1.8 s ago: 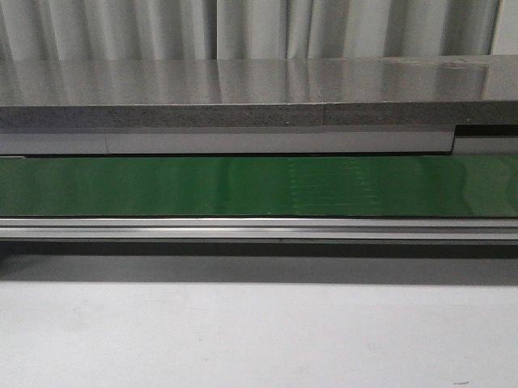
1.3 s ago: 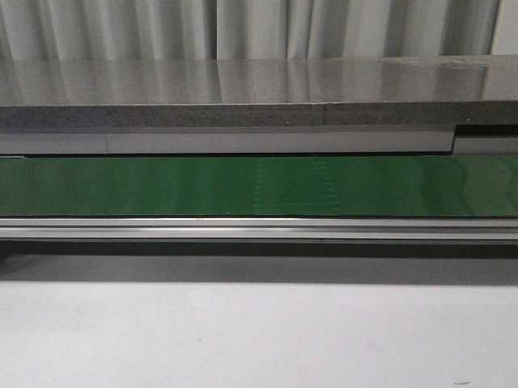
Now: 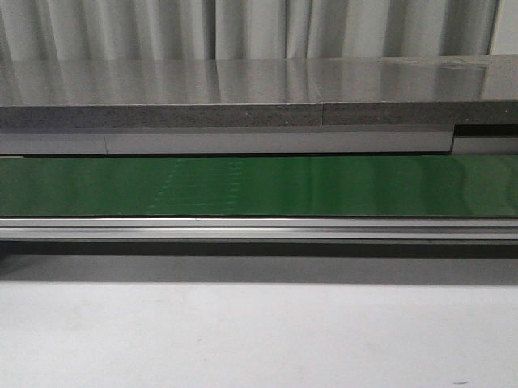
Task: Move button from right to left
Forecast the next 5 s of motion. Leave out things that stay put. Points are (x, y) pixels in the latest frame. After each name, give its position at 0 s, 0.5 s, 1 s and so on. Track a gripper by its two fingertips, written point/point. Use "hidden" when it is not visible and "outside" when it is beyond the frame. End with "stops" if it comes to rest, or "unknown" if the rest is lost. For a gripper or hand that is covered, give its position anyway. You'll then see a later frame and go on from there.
yellow-capped black push button: hidden hidden hidden (511, 160) (490, 167) (456, 168) (417, 168) (377, 168) (341, 168) (305, 168) (269, 168)

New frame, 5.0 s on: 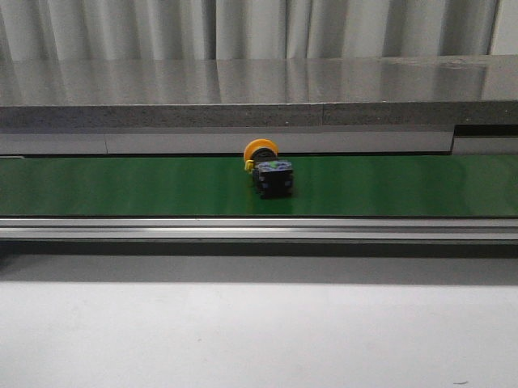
yellow-capped black push button: (269, 168) (231, 168) (194, 168) (158, 169) (142, 169) (85, 147) (15, 119) hidden hidden hidden hidden
left gripper: outside (0, 101)/(6, 91) (43, 112)/(119, 100) (88, 148)/(177, 138) (109, 177)/(168, 172) (67, 156)/(108, 151) (11, 124)/(38, 118) outside outside outside outside

